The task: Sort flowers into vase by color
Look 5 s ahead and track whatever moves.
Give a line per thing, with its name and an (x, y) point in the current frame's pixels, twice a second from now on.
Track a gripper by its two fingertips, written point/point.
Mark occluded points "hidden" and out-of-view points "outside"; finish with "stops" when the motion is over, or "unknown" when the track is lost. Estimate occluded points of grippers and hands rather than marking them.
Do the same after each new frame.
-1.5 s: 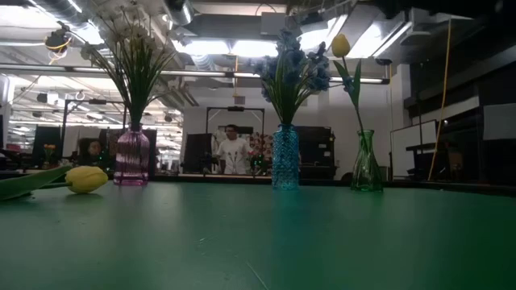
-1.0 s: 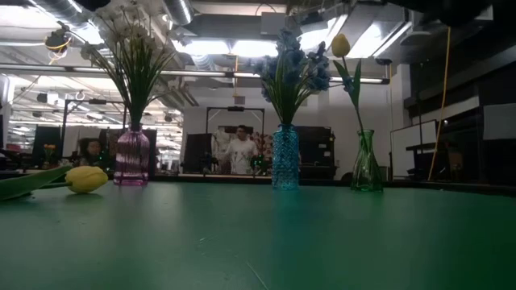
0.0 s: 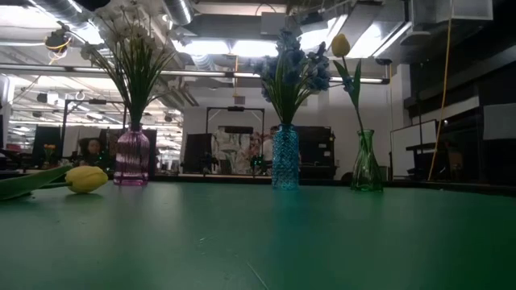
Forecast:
yellow tulip: (351, 83) (351, 83) (351, 83) (354, 82) (350, 83) (357, 89) (364, 81) (369, 81) (360, 82) (350, 83) (347, 84)
yellow tulip: hidden hidden hidden (387, 36) (385, 43) (374, 44) (368, 50) (368, 57) (361, 76) stops
robot's right gripper: outside outside outside outside (387, 28)/(387, 28) (368, 51)/(368, 51) (364, 54)/(364, 54) (368, 69)/(368, 69) (359, 87)/(362, 88) (357, 85)/(361, 87) (378, 76)/(382, 78)

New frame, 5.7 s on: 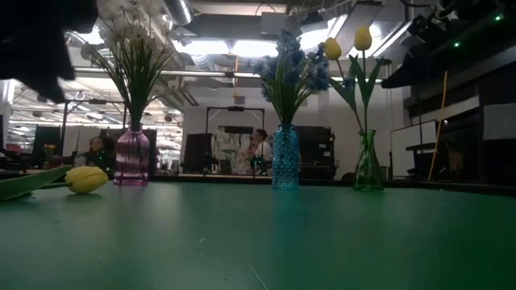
yellow tulip: (50, 182) (50, 182) (50, 182) (72, 159) (119, 77) (133, 23) hidden (280, 23) stops
robot's left gripper: (62, 100)/(69, 78) (28, 175)/(37, 174) (24, 202)/(32, 204) (47, 181)/(48, 181) (159, 64)/(160, 63) outside outside outside outside outside outside
robot's right gripper: (385, 81)/(390, 81) (385, 81)/(390, 82) (385, 81)/(389, 82) (385, 73)/(389, 74) (398, 24)/(401, 30) outside outside outside outside outside outside

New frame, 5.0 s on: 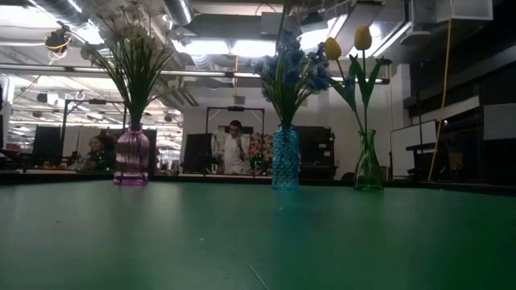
yellow tulip: (282, 23) (280, 23) (280, 23) (302, 17) (358, 28) (387, 42) (379, 48) (370, 60) (363, 75) (364, 84) (363, 85)
robot's right gripper: outside outside outside outside outside (383, 11)/(383, 11) (377, 42)/(377, 42) (371, 58)/(371, 58) (361, 81)/(361, 82) (360, 84)/(363, 87) (369, 79)/(372, 81)

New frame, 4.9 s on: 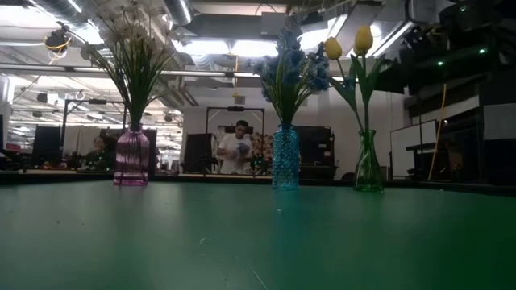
yellow tulip: (364, 85) (360, 85) (354, 86) (349, 87) stops
robot's left gripper: outside outside outside outside outside (109, 3)/outside (87, 3)/outside outside outside outside outside
robot's right gripper: (366, 78)/(368, 81) (389, 56)/(391, 59) outside/(427, 2) (436, 2)/(426, 9) (440, 4)/(426, 11) outside (446, 11)/(433, 14) (415, 70)/(409, 69) (433, 59)/(422, 55) (434, 63)/(423, 57) (434, 64)/(423, 57)

